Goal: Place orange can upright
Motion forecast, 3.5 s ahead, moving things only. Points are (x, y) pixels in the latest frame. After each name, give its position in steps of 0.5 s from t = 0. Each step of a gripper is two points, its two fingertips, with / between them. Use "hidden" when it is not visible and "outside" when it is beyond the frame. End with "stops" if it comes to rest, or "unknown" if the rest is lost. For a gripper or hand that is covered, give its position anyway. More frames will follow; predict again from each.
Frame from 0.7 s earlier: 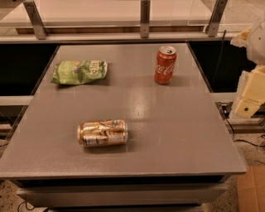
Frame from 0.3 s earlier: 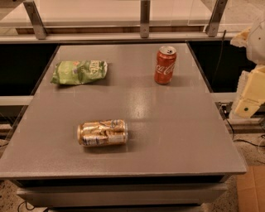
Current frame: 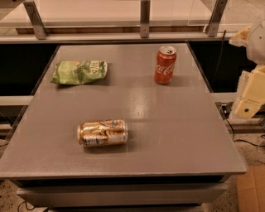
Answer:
robot gripper: (236, 119)/(230, 42) (225, 131)/(210, 46) (204, 144)/(181, 52) (187, 153)/(157, 55) stops

